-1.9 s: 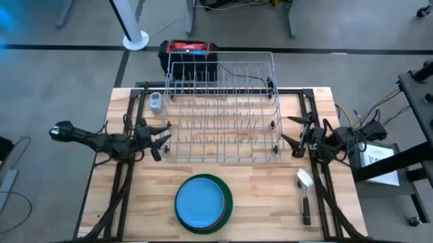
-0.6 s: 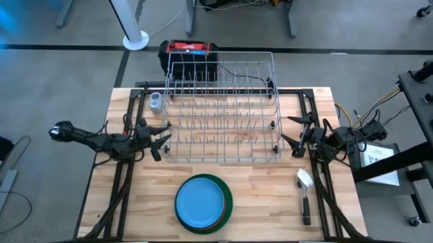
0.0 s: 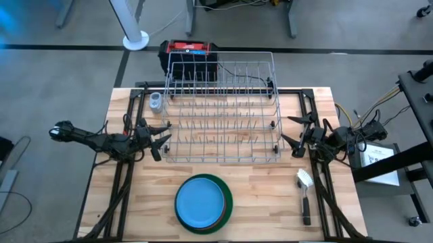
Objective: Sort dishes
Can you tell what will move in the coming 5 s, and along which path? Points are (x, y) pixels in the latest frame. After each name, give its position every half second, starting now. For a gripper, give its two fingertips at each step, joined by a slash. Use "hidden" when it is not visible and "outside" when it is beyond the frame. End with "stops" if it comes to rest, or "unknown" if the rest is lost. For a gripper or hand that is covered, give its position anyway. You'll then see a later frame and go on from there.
robot's left gripper: (169, 129)/(171, 135) (169, 129)/(171, 135) (169, 129)/(171, 135) (169, 129)/(171, 135) (169, 129)/(171, 135) (168, 128)/(171, 134) (168, 132)/(169, 139) (180, 153)/(178, 161) (177, 175)/(177, 185) (175, 195)/(173, 205) (179, 209)/(177, 218)
robot's right gripper: (281, 134)/(287, 118) (281, 134)/(287, 118) (281, 134)/(287, 118) (281, 134)/(287, 118) (281, 134)/(287, 118) (281, 134)/(287, 118) (281, 135)/(287, 118) (286, 151)/(284, 132) (277, 167)/(272, 148) (262, 185)/(259, 165) (252, 199)/(251, 178)

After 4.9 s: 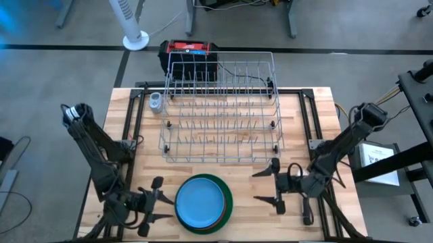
robot's left gripper: (178, 207)/(175, 217) (181, 212)/(179, 222) (177, 212)/(175, 221) (175, 207)/(174, 215) (172, 202)/(172, 209) (173, 199)/(175, 206) (174, 198)/(175, 201) (175, 199)/(175, 199) stops
robot's right gripper: (253, 197)/(252, 177) (249, 201)/(248, 180) (249, 202)/(248, 181) (249, 201)/(247, 180) (243, 199)/(245, 185) (234, 203)/(237, 196) (233, 200)/(233, 200) (231, 198)/(231, 198) (228, 197)/(228, 197) (224, 200)/(224, 200) (224, 200)/(224, 200)

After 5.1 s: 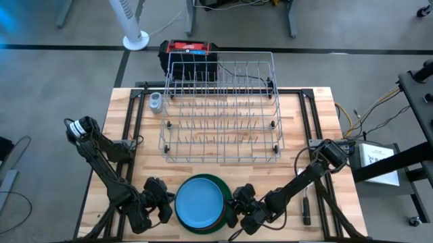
robot's left gripper: (175, 196)/(176, 198) (175, 194)/(178, 199) (177, 193)/(180, 197) (177, 193)/(181, 197) (179, 195)/(180, 196) (179, 195)/(179, 195) (181, 193)/(181, 193) (183, 188)/(183, 188) (184, 187)/(184, 187) (187, 189)/(187, 189) (183, 192)/(183, 192)
robot's right gripper: (224, 200)/(224, 200) (224, 200)/(224, 200) (223, 200)/(223, 200) (223, 200)/(223, 200) (223, 200)/(223, 200) (223, 200)/(223, 200) (224, 199)/(224, 199) (224, 199)/(224, 199) (227, 198)/(227, 198) (231, 193)/(231, 193) (230, 192)/(230, 192)

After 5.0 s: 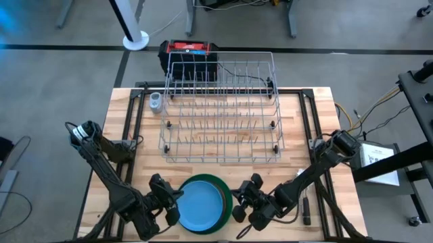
robot's right gripper: (230, 192)/(230, 192) (225, 201)/(225, 201) (225, 201)/(225, 201) (226, 204)/(226, 204) (226, 203)/(226, 203) (223, 206)/(223, 206) (223, 207)/(223, 207) (222, 205)/(222, 205) stops

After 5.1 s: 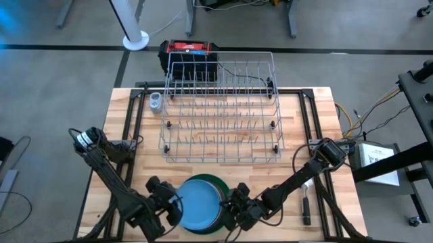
robot's left gripper: (176, 189)/(181, 196) (169, 194)/(175, 200) (169, 193)/(175, 199) (171, 191)/(177, 198) (172, 192)/(178, 199) (175, 194)/(178, 198) (175, 194)/(176, 196) (176, 194)/(177, 196) (172, 197)/(173, 199) stops

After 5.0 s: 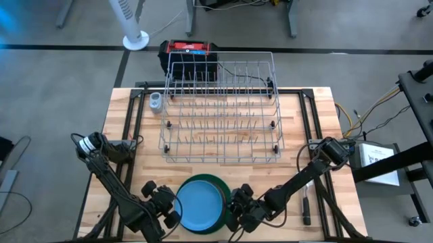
robot's left gripper: (173, 197)/(174, 198) (173, 197)/(174, 198) (173, 197)/(174, 198) (171, 198)/(172, 199) (172, 198)/(173, 200) (173, 197)/(174, 199) (170, 199)/(173, 202) (169, 198)/(173, 202) (170, 194)/(174, 198) (170, 188)/(174, 192) (172, 189)/(176, 193)
robot's right gripper: (223, 204)/(223, 204) (222, 204)/(222, 204) (220, 204)/(220, 204) (221, 205)/(221, 205) (224, 204)/(224, 204) (220, 204)/(220, 204) (218, 203)/(218, 203) (216, 202)/(216, 202) stops

